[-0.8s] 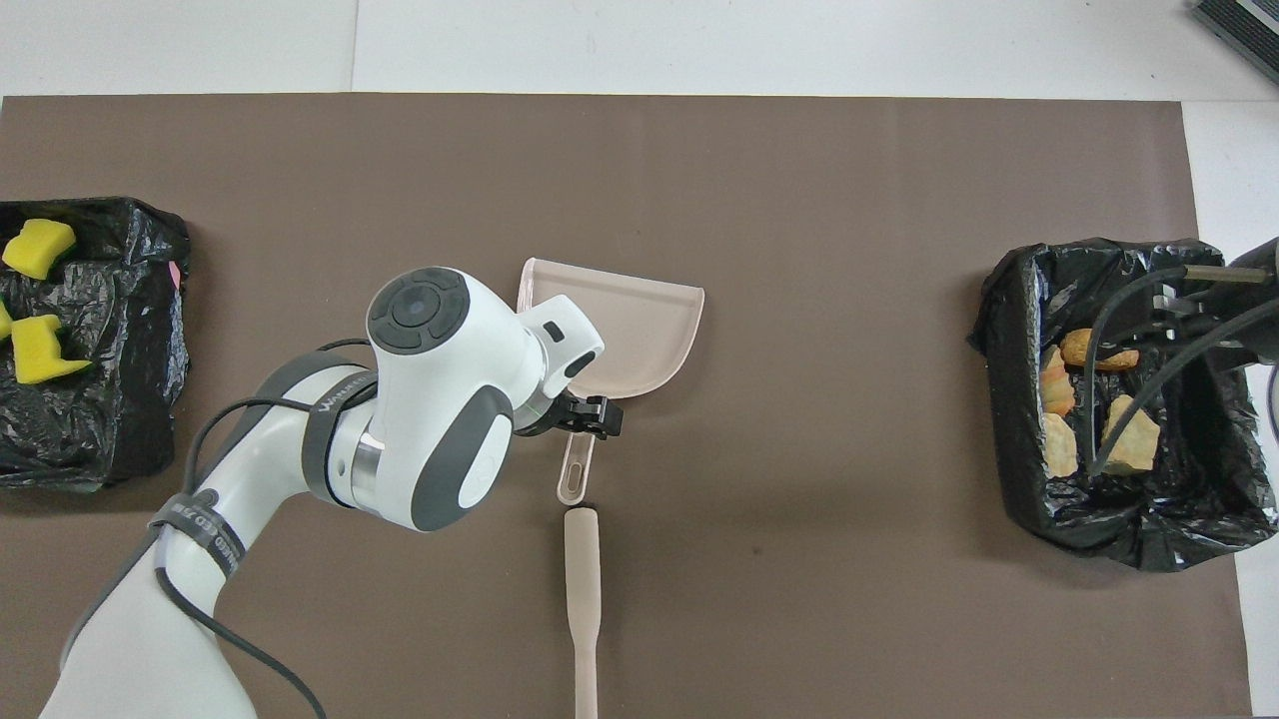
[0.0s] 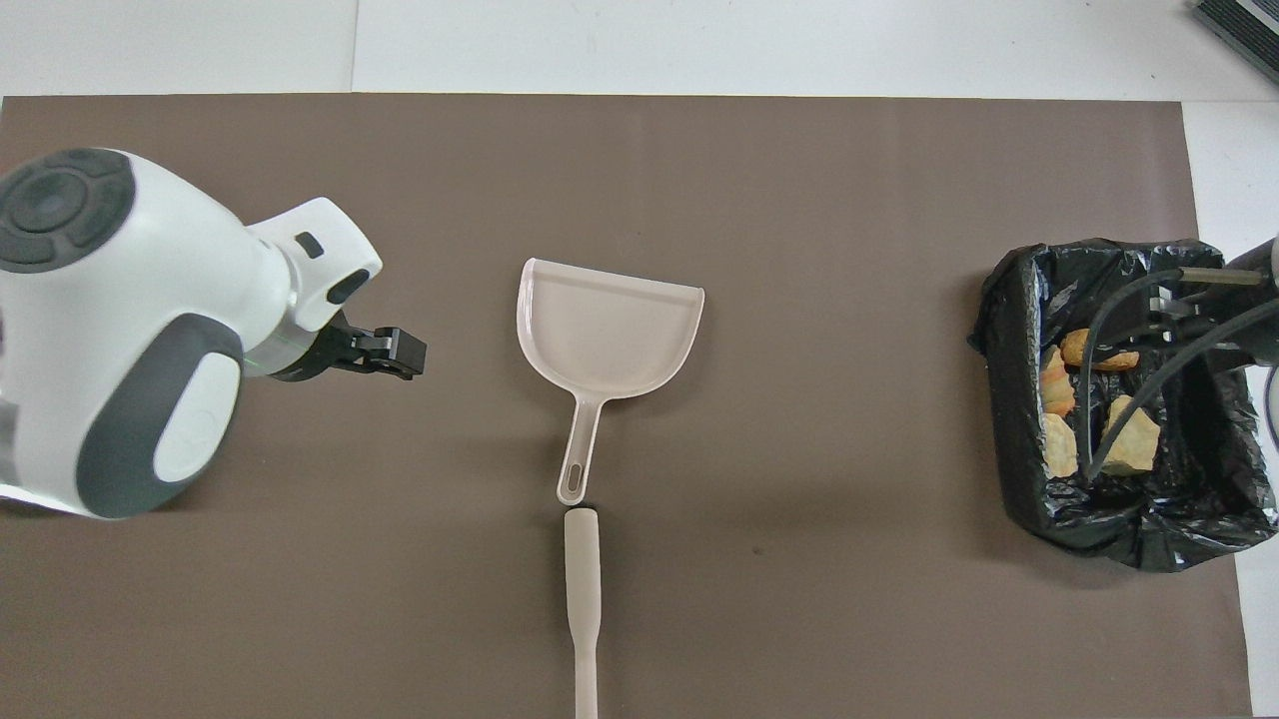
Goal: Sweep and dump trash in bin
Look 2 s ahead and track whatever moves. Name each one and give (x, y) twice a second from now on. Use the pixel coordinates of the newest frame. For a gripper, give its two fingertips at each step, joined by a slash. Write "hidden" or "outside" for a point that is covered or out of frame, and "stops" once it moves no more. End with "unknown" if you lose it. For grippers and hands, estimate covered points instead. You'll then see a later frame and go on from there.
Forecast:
robot's left gripper: (401, 364)/(310, 360) (205, 350)/(97, 354) (151, 372)/(34, 377) (149, 382)/(30, 387) (140, 381)/(21, 387)

